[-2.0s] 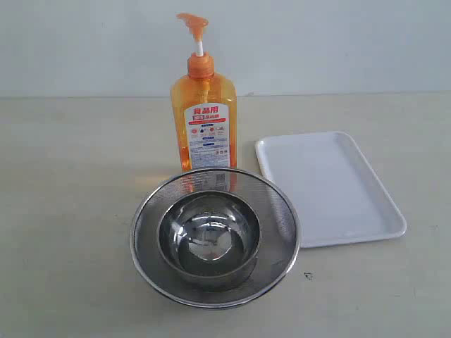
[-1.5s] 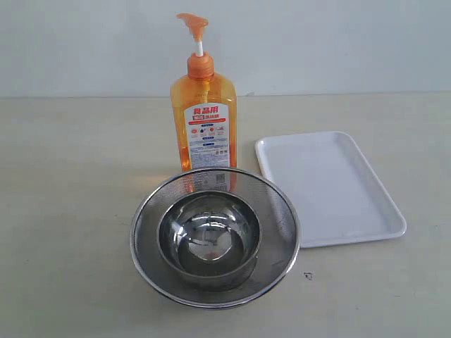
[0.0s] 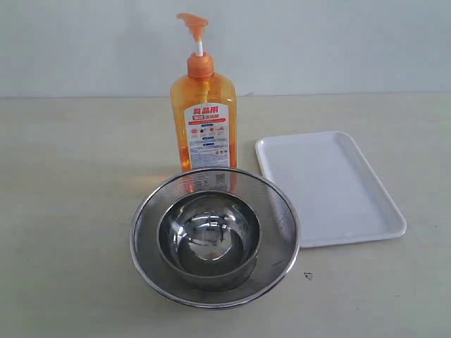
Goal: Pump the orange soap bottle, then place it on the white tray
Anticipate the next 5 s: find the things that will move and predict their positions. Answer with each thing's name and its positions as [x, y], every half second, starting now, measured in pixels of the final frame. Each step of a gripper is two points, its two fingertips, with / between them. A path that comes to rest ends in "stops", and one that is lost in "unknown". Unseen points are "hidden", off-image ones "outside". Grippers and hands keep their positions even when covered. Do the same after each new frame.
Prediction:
robot's left gripper: outside [56, 2]/[59, 2] [98, 101]/[100, 102] [133, 110]/[135, 114] [143, 98]/[159, 130] [151, 92]/[168, 128] [146, 80]/[168, 117] [161, 85]/[186, 123] [180, 82]/[206, 120] [184, 89]/[211, 124] [191, 86]/[218, 121]

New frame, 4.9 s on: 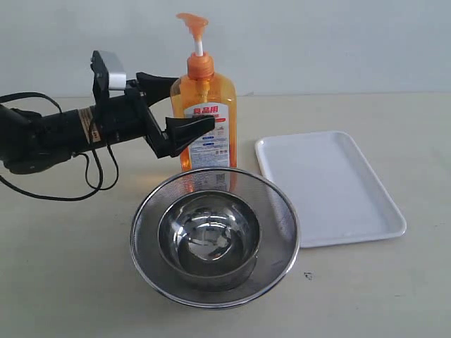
orange soap pump bottle: [204, 120] [206, 117] [208, 115] [199, 108] [145, 114] [61, 130] [40, 149] [36, 168] [32, 187] [38, 177] [40, 167]
robot's left gripper: [190, 84]/[217, 120] [211, 82]/[237, 119] [214, 85]/[233, 103] [211, 83]/[232, 102] [150, 51]/[178, 66] [20, 70]/[67, 83] outside/[39, 121] outside/[44, 131] [6, 142]/[52, 143] [26, 134]/[73, 136] [22, 119]/[71, 121]

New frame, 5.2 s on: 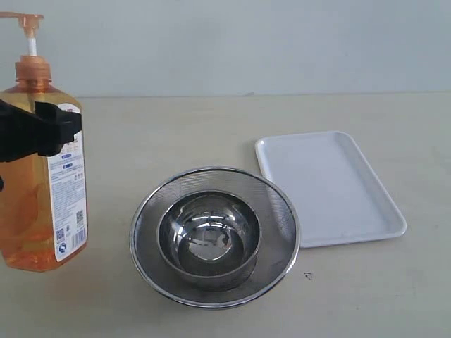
orange soap pump bottle: [39, 163] [44, 173] [49, 182] [56, 188] [63, 187] [68, 180] [72, 177] [75, 181] stops
robot's left gripper: [26, 120]/[75, 121] [19, 151]/[68, 153] [23, 143]/[73, 156] [61, 146]/[104, 180] [65, 134]/[109, 168] [62, 134]/[109, 160] [71, 132]/[116, 165] [77, 140]/[118, 178] stops
robot's right gripper: outside outside outside outside outside outside outside outside outside [442, 48]/[442, 48] [174, 46]/[174, 46]

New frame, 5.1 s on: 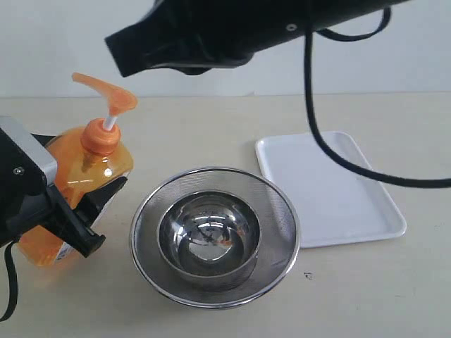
orange soap pump bottle: [76, 182] [76, 182] [76, 182] [76, 183] [78, 184] [79, 184] [85, 190] [87, 191] [82, 195] [74, 199] [75, 199]
robot's left gripper: [79, 141]/[120, 179] [79, 141]/[120, 179] [79, 141]/[120, 180] [80, 142]/[120, 181] [82, 143]/[121, 182] [81, 142]/[121, 181] [92, 147]/[128, 190] [97, 151]/[131, 195] [94, 150]/[129, 194] [91, 156]/[126, 198] [90, 158]/[125, 201]
robot's right gripper: [132, 50]/[132, 50] [46, 89]/[46, 89] [69, 70]/[69, 70] [102, 64]/[102, 64] [123, 91]/[123, 91] [131, 56]/[131, 56] [141, 15]/[141, 15] [136, 101]/[136, 101] [133, 122]/[133, 122] [134, 142]/[134, 142] [133, 140]/[133, 140]

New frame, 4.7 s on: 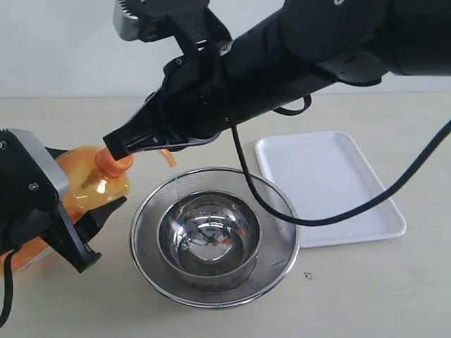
orange soap pump bottle: [72, 200] [78, 198] [94, 187] [95, 185] [96, 185] [95, 187] [90, 190] [85, 193] [80, 197] [89, 194] [92, 182]
robot's left gripper: [90, 158]/[124, 200] [101, 150]/[136, 193] [102, 145]/[138, 189] [103, 145]/[140, 186] [105, 145]/[142, 187] [106, 147]/[142, 189] [107, 146]/[142, 188] [102, 148]/[137, 190] [100, 153]/[134, 195] [105, 147]/[141, 189] [95, 137]/[137, 166]
robot's right gripper: [134, 146]/[134, 146] [130, 145]/[130, 145] [147, 59]/[147, 59] [143, 86]/[143, 86] [141, 80]/[141, 80] [136, 99]/[136, 99] [133, 103]/[133, 103] [133, 119]/[133, 119] [137, 128]/[137, 128] [162, 93]/[162, 93] [359, 92]/[359, 92]

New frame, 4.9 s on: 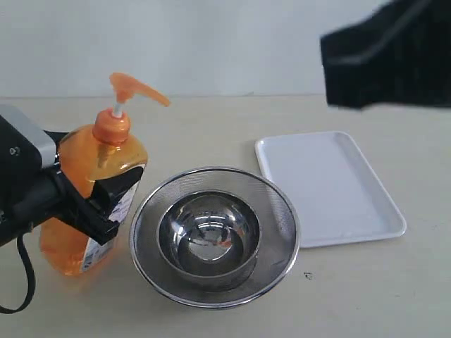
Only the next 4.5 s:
orange soap pump bottle: [93, 185] [83, 164] [121, 121] [158, 78] [196, 35] [320, 65] [339, 96] [332, 111] [330, 121] [328, 124]
robot's left gripper: [96, 138]/[138, 171] [72, 117]/[120, 139] [24, 53]/[80, 73] outside/[90, 1] outside outside/[401, 17] [344, 52]/[389, 71] [332, 73]/[374, 92] [331, 82]/[372, 100] [331, 62]/[384, 82]
robot's right gripper: [330, 53]/[330, 53] [447, 184]/[447, 184] outside outside stops

